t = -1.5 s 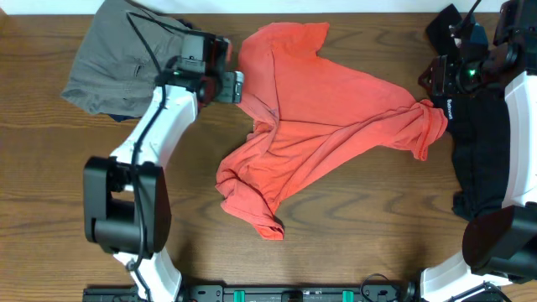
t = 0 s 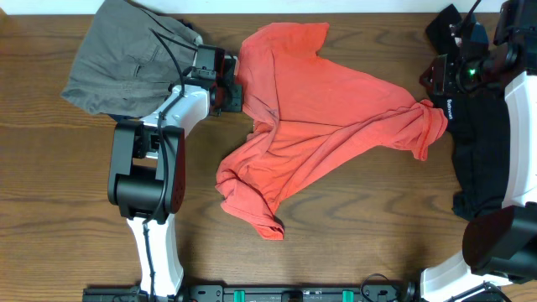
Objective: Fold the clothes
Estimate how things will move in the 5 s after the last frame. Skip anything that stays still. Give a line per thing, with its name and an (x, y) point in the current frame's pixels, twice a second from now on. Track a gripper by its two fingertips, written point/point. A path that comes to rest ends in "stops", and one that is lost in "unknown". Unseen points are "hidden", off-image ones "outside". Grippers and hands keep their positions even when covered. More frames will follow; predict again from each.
red t-shirt: (309, 122) (306, 122) (302, 122) (300, 122) (300, 122) (300, 122) (300, 122) (300, 122) (300, 122) (296, 124) (284, 130)
robot's left gripper: (232, 99)/(241, 99) (232, 99)/(233, 99) (211, 39)/(212, 39) (184, 34)/(219, 39) (192, 106)/(224, 110) (202, 118)/(227, 119) (195, 114)/(212, 110) (204, 116)/(220, 113) (216, 117)/(228, 116) (216, 126)/(216, 126) (182, 143)/(183, 143)

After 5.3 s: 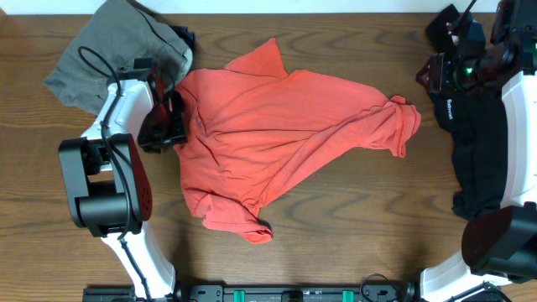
red t-shirt: (277, 133) (277, 133) (277, 133) (277, 133) (277, 133) (278, 133) (279, 125) (279, 123) (279, 121) (281, 129) (284, 138)
robot's left gripper: (162, 152)/(183, 147) (149, 145)/(181, 137) (179, 183)/(213, 181) (203, 208)/(233, 204) (211, 220)/(230, 216) (214, 208)/(215, 208) (205, 165)/(206, 164) (192, 158)/(193, 158) (181, 146)/(182, 146) (155, 138)/(156, 138) (144, 135)/(145, 135)
robot's right gripper: (417, 77)/(439, 79) (412, 76)/(444, 79) (411, 76)/(444, 79) (411, 77)/(444, 80) (409, 77)/(441, 80) (411, 88)/(436, 91) (394, 107)/(422, 111) (397, 114)/(417, 116) (396, 118)/(408, 118) (405, 125)/(405, 125) (414, 169)/(414, 169)

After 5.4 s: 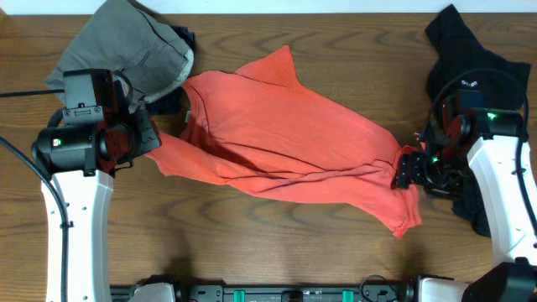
red t-shirt: (286, 144) (286, 144) (286, 144) (287, 142) (291, 136) (294, 130) (294, 120) (294, 111) (296, 92) (303, 59) (310, 27)
robot's left gripper: (144, 135)/(145, 135) (144, 135)/(145, 135) (144, 135)/(145, 135) (144, 136)/(145, 136) (144, 136)/(145, 135) (136, 98)/(137, 98) (119, 33)/(120, 33) (75, 40)/(76, 40) (56, 8)/(58, 7) outside outside
robot's right gripper: (393, 185)/(426, 194) (389, 157)/(415, 161) (369, 162)/(388, 161) (374, 165)/(392, 163) (384, 169)/(384, 169) (446, 83)/(446, 83) (513, 31)/(513, 31) (520, 38)/(520, 38) outside outside outside

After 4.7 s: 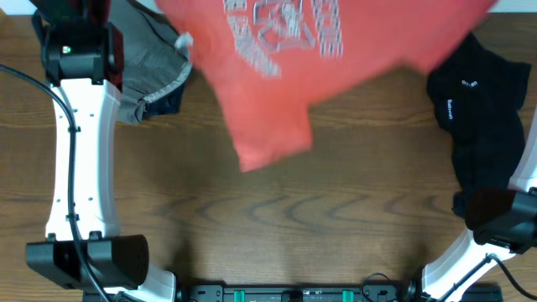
red t-shirt: (306, 46) (313, 15) (311, 48) (309, 83) (312, 109) (317, 123) (315, 118) (315, 112) (317, 110) stops
robot's left gripper: outside outside (160, 41)/(162, 41) (158, 109)/(159, 109) (164, 136)/(165, 136) (171, 173)/(172, 173) (179, 124)/(180, 123) (183, 87)/(184, 87) (187, 79)/(188, 79) (188, 74)/(189, 73) (176, 81)/(199, 76)
robot's right gripper: outside outside (464, 32)/(464, 32) (458, 73)/(458, 73) (462, 120)/(462, 120) (452, 178)/(452, 178) (460, 167)/(460, 167) (459, 151)/(459, 151) (455, 137)/(455, 137) (453, 124)/(453, 124) (441, 116)/(455, 124)

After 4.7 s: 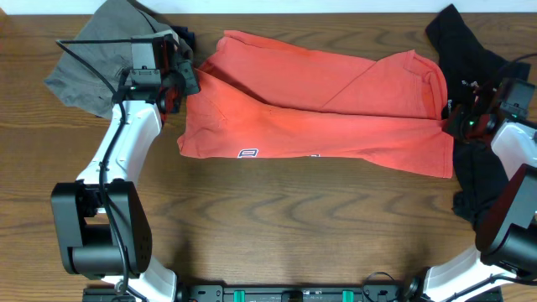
robot's left gripper: (188, 74)/(189, 73) (176, 86)/(201, 81) (179, 45)/(208, 46) (206, 30)/(232, 33) (222, 25)/(247, 30) (226, 31)/(250, 36) (229, 44)/(252, 49) (225, 65)/(249, 70) (220, 80)/(246, 85) (220, 38)/(247, 44) (223, 57)/(248, 64)
robot's right gripper: (451, 123)/(451, 123) (441, 115)/(458, 123) (439, 65)/(472, 70) (417, 66)/(453, 67) stops

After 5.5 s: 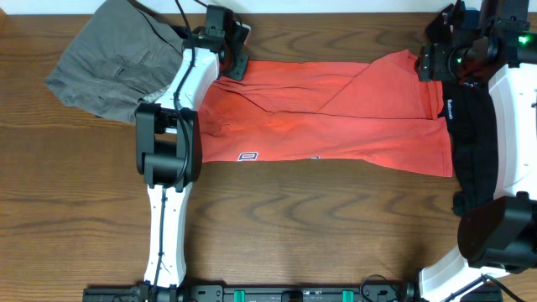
red t-shirt: (322, 112) (321, 112) (320, 109) (323, 114) (326, 117) (326, 117) (326, 117) (322, 114) (315, 111) (304, 108) (301, 109)
robot's left gripper: (230, 63)/(242, 67) (235, 57)/(236, 58) (228, 48)/(229, 48) (231, 105)/(248, 112) (232, 81)/(251, 87) (224, 89)/(245, 95) (232, 90)/(244, 93) (240, 84)/(241, 84) (234, 5)/(235, 5) (237, 7)/(238, 8) (239, 15)/(240, 16)
robot's right gripper: (416, 65)/(453, 66) (416, 65)/(453, 66) (416, 64)/(453, 65) (416, 63)/(453, 64) (416, 63)/(453, 64) (416, 64)/(453, 64) (416, 63)/(453, 64) (416, 50)/(458, 50) (404, 33)/(443, 31) (383, 38)/(415, 35) (344, 54)/(370, 49)

